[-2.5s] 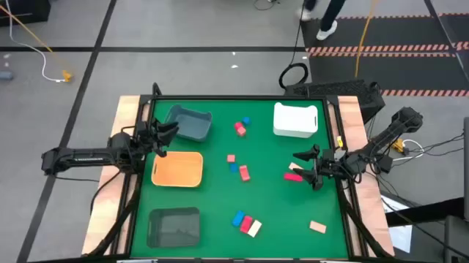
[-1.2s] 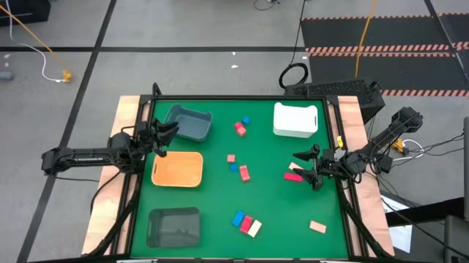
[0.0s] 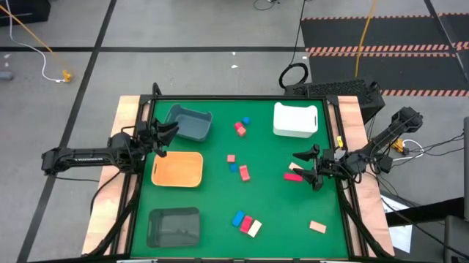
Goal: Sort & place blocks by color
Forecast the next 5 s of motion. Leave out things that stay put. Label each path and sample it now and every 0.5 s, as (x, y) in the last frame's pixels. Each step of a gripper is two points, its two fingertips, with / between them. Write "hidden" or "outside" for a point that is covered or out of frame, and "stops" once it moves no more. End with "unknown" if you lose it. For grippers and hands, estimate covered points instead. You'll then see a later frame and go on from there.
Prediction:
robot's right gripper: (293, 170)/(293, 157) (294, 168)/(293, 156) (304, 155)/(300, 146) (308, 133)/(311, 122) (310, 121)/(317, 109) (301, 116)/(312, 106) (296, 112)/(309, 101) (276, 119)/(287, 106) (279, 152)/(286, 144) (290, 167)/(299, 159) (289, 171)/(298, 162)

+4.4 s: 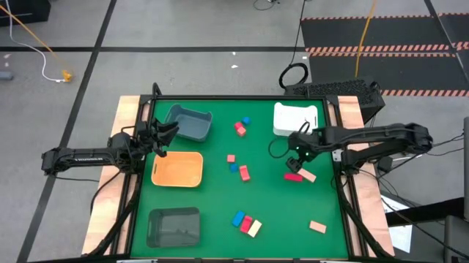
long wooden plank block: (302, 172) (302, 172) (301, 173) (300, 174) (287, 165) (273, 148) (269, 127) (277, 109) (291, 107) (289, 115) (289, 120)
robot's right gripper: (289, 166)/(298, 158) (289, 172)/(298, 163) (292, 171)/(298, 163) (288, 171)/(290, 168) (277, 165)/(280, 163) (263, 139)/(265, 137) (264, 118)/(267, 116) (276, 95)/(279, 93) (290, 104)/(293, 102) (291, 114)/(296, 110) (283, 105)/(289, 101)

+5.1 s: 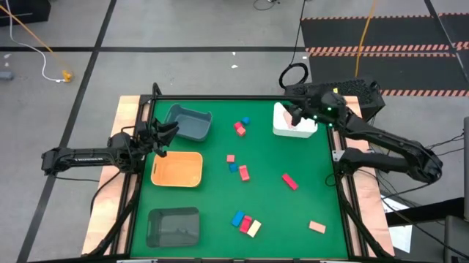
robot's left gripper: (178, 124)/(179, 128) (176, 122)/(177, 126) (172, 120)/(170, 124) (172, 131)/(167, 135) (175, 132)/(171, 136) (176, 134)/(171, 138) (173, 148)/(166, 152) stops
robot's right gripper: (283, 103)/(287, 99) (285, 117)/(284, 113) (267, 147)/(268, 143) (252, 159)/(252, 155) (244, 163)/(245, 157) (230, 177)/(233, 171) (224, 178)/(229, 174) (220, 173)/(226, 170) (218, 175)/(225, 170) (236, 158)/(245, 153) (239, 151)/(249, 147)

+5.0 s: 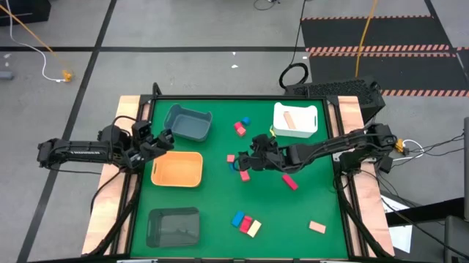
red arch block: (244, 172) (244, 172) (244, 172) (244, 172) (243, 172) (245, 170) (245, 168) (241, 160) (235, 155) (230, 149) (225, 140)
robot's left gripper: (173, 148)/(166, 152) (174, 145)/(168, 150) (179, 147)/(173, 151) (182, 149)/(177, 153) (183, 150)/(177, 153) (183, 150)/(178, 153) (182, 151)/(177, 154) (182, 158)/(176, 164) (189, 144)/(185, 151) (198, 141)/(197, 149) (205, 133)/(205, 140)
robot's right gripper: (239, 151)/(249, 147) (242, 163)/(252, 161) (240, 176)/(249, 172) (239, 179)/(249, 173) (238, 183)/(247, 178) (247, 175)/(251, 173) (245, 174)/(249, 172) (240, 166)/(243, 163) (236, 162)/(240, 160) (229, 156)/(232, 154) (226, 145)/(229, 143)

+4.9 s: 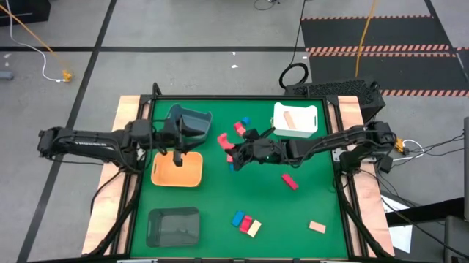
red arch block: (225, 142) (224, 131) (224, 129) (223, 128) (222, 128) (222, 125) (221, 122) (221, 122) (221, 123) (221, 120) (214, 119)
robot's left gripper: (205, 133)/(205, 141) (210, 129)/(212, 135) (212, 132)/(212, 132) (215, 133)/(217, 136) (219, 129)/(221, 133) (217, 124)/(220, 126) (220, 122)/(223, 122) (223, 120)/(225, 121) (224, 121)/(224, 122) (222, 118)/(223, 118) (217, 119)/(218, 119)
robot's right gripper: (226, 148)/(229, 146) (224, 138)/(227, 135) (225, 138)/(227, 134) (224, 136)/(227, 132) (224, 140)/(226, 135) (223, 133)/(225, 129) (223, 133)/(225, 129) (223, 134)/(225, 129) (224, 136)/(226, 130) (230, 152)/(234, 142) (250, 149)/(255, 140)

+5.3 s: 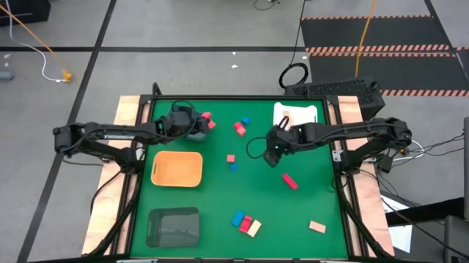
red arch block: (207, 121) (188, 120) (188, 123) (194, 123) (194, 123) (194, 123) (194, 123) (194, 123) (194, 123) (194, 123) hidden
long red block: (289, 181) (289, 181) (289, 181) (289, 181) (289, 181) (289, 180) (288, 179) (281, 172) (267, 155) (254, 137) (251, 135)
robot's left gripper: (208, 119)/(209, 119) (184, 124)/(185, 124) (182, 122)/(189, 124) (189, 117)/(197, 118) (198, 112)/(204, 114) (199, 110)/(205, 113) (200, 106)/(205, 108) (202, 106)/(206, 108) (210, 123)/(212, 123) (223, 135)/(224, 134) (226, 138)/(226, 137)
robot's right gripper: (270, 153)/(277, 145) (280, 175)/(288, 169) (286, 182)/(292, 178) (286, 187)/(293, 183) (284, 184)/(291, 181) (283, 179)/(289, 176) (285, 180)/(289, 177) (283, 177)/(285, 175) (257, 153)/(258, 152) (251, 137)/(252, 135) (250, 138)/(251, 136)

